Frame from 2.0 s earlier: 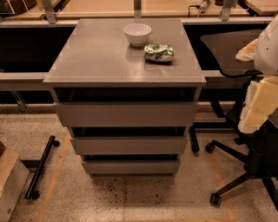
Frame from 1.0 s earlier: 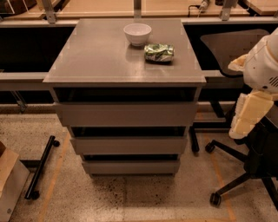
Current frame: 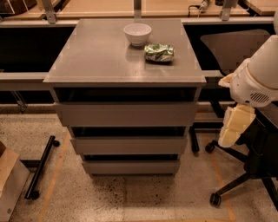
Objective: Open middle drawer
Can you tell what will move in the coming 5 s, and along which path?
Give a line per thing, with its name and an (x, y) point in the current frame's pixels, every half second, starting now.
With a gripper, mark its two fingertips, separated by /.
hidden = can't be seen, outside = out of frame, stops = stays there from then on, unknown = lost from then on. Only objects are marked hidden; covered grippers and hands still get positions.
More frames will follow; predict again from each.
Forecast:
robot gripper: (219, 83)/(223, 145) (207, 101)/(212, 156) (195, 119)/(202, 167) (192, 119)/(198, 167) (184, 120)/(190, 165) (179, 123)/(185, 165) (177, 126)/(183, 167) (178, 131)/(183, 171) (180, 137)/(183, 176) (181, 137)/(182, 174) (179, 138)/(179, 174)

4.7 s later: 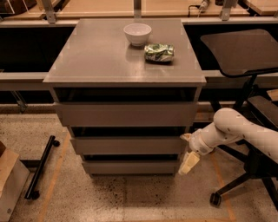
grey drawer: (129, 141) (129, 141) (129, 141) (129, 141) (129, 141) (129, 141) (129, 142) (129, 142) (129, 144) (129, 147) (128, 151)
robot gripper: (181, 137)/(181, 173) (178, 138)/(178, 174) (174, 135)/(173, 171) (171, 130)/(168, 166) (169, 130)/(165, 164) (167, 131)/(162, 162) (167, 132)/(160, 163) (167, 132)/(159, 162) (164, 136)/(159, 155) (162, 140)/(159, 159) (164, 146)/(160, 167)

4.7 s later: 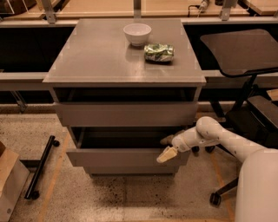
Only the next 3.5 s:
grey drawer: (129, 148) (128, 153) (128, 158) (128, 162) (128, 163) (128, 163) (128, 165) (128, 168)
robot gripper: (161, 142)/(159, 161) (165, 149)/(160, 170) (168, 155)/(161, 179) (170, 162)/(162, 186) (170, 163)/(161, 188) (171, 166)/(161, 192) (172, 172)/(163, 199) (173, 176)/(164, 202)

